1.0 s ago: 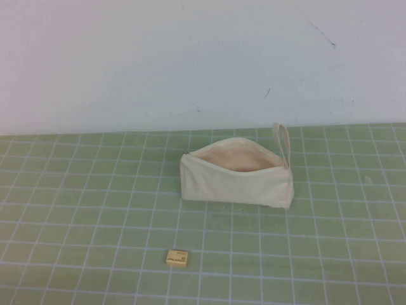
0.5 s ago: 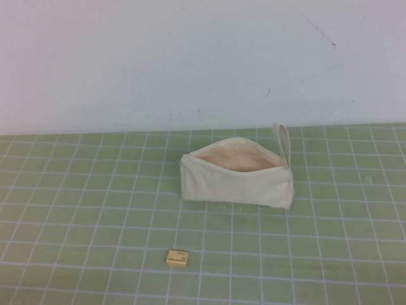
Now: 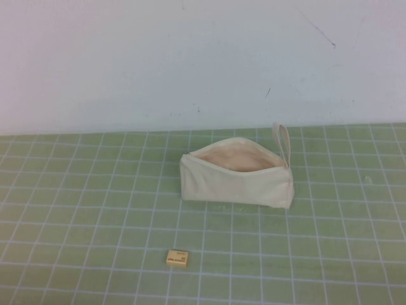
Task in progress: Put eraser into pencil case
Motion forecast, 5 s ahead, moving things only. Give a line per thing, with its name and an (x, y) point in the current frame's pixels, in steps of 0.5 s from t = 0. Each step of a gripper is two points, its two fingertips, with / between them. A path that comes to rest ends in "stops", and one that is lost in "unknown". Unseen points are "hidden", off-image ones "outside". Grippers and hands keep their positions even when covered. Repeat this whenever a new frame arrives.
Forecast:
small yellow eraser: (178, 258) (178, 258) (178, 258) (178, 258) (178, 258) (174, 258) (170, 257) (170, 250) hidden hidden hidden
robot's left gripper: outside outside outside (42, 202)/(42, 202) (155, 230)/(160, 232) (163, 249)/(190, 256) (161, 259)/(180, 265) (162, 264)/(179, 269) (204, 140)/(220, 146) (223, 146)/(238, 151) (230, 136)/(237, 139)

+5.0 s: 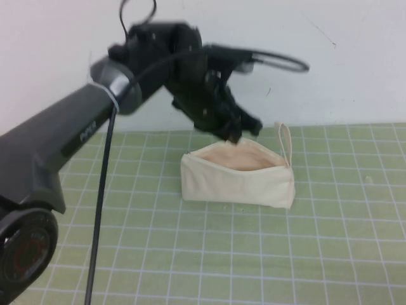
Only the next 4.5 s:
robot's left gripper: (230, 136)/(237, 139) (207, 26)/(207, 26) outside outside (59, 99)/(59, 99) outside outside outside outside outside

